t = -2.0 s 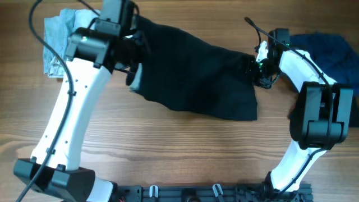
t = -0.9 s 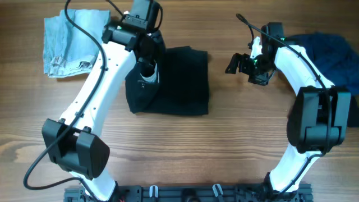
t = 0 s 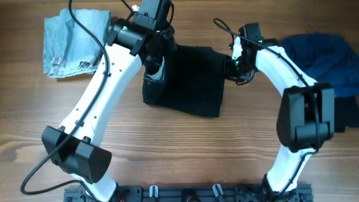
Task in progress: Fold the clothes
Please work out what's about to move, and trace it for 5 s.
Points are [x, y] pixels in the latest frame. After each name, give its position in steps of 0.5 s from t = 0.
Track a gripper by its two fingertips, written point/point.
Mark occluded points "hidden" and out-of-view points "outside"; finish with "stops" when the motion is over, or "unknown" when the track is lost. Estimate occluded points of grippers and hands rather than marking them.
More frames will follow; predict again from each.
black shorts: [185, 79] [186, 78] [186, 77] [189, 78] [193, 81] [196, 83] [197, 85] [197, 85] [198, 85] [199, 88] [200, 91]
robot's left gripper: [163, 46]/[164, 46] [165, 46]/[165, 46] [169, 45]/[169, 45] [181, 45]/[182, 45] [188, 47]/[189, 47] [205, 64]/[218, 61] [173, 61]/[181, 58] [199, 76]/[200, 76] [206, 89]/[206, 89] [209, 115]/[209, 115] [193, 81]/[193, 81]
robot's right gripper: [219, 75]/[226, 77] [213, 80]/[219, 81] [207, 81]/[213, 82] [205, 80]/[214, 83] [223, 62]/[242, 69] [232, 60]/[252, 69] [229, 57]/[236, 60] [216, 61]/[216, 61] [212, 63]/[212, 63] [217, 61]/[217, 61] [223, 62]/[223, 62]

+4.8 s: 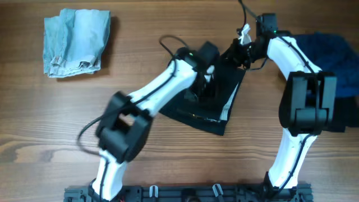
black shorts: [201, 91] [198, 91] [198, 90] [198, 90] [200, 86] [167, 51] [136, 36] [109, 24] [99, 23] [91, 24] [82, 30]
robot's left gripper: [210, 103]/[210, 103] [166, 70]/[166, 70] [161, 69]/[173, 66] [164, 81]/[184, 80] [189, 89]/[189, 89] [146, 44]/[146, 44] [110, 21]/[110, 21] [91, 11]/[91, 11] [82, 10]/[82, 10] [77, 8]/[77, 8] [41, 18]/[65, 11]
robot's right gripper: [220, 59]/[220, 59] [208, 83]/[209, 83] [215, 78]/[228, 86] [221, 70]/[237, 73] [224, 71]/[242, 75] [224, 71]/[243, 75] [225, 73]/[245, 78] [227, 75]/[247, 81] stops

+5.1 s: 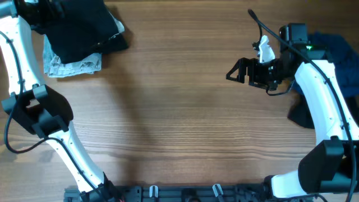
robot's left gripper: [40, 18]/[65, 10] [16, 38]/[22, 12] [38, 41]/[34, 18] [45, 36]/[38, 19] [37, 28]/[37, 28] [14, 32]/[16, 17] [47, 20]/[47, 20] [43, 16]/[43, 16] [73, 46]/[73, 46] [79, 53]/[79, 53] [73, 40]/[73, 40]

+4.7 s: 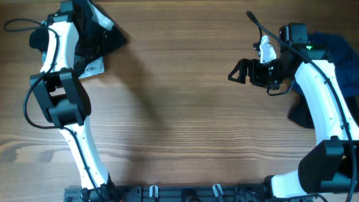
robot's left gripper: [87, 61]/[87, 61] [52, 45]/[52, 45] [46, 58]/[46, 58] [57, 10]/[57, 10] [71, 22]/[72, 22] [97, 23]/[97, 23] [73, 11]/[73, 11] [62, 41]/[62, 41] [39, 43]/[72, 26] [69, 95]/[101, 87] [73, 95]/[104, 88]
robot's right gripper: [230, 77]/[252, 82] [230, 78]/[252, 83] [230, 78]/[252, 83] [230, 79]/[252, 84] [230, 78]/[252, 84] [230, 77]/[252, 83] [230, 76]/[252, 82] [230, 75]/[252, 82] [237, 65]/[261, 70] [259, 95]/[291, 95] [255, 83]/[285, 90]

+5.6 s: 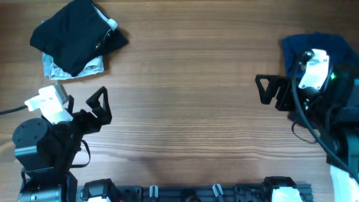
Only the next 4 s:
robot's left gripper: [73, 96]/[104, 89] [82, 113]/[111, 104] [82, 113]/[111, 104] [82, 113]/[111, 104] [83, 116]/[112, 107] [103, 99]/[130, 103] [99, 107]/[127, 108] stops
robot's right gripper: [258, 77]/[288, 79] [255, 97]/[285, 93] [253, 103]/[282, 96] [250, 105]/[278, 101] stops

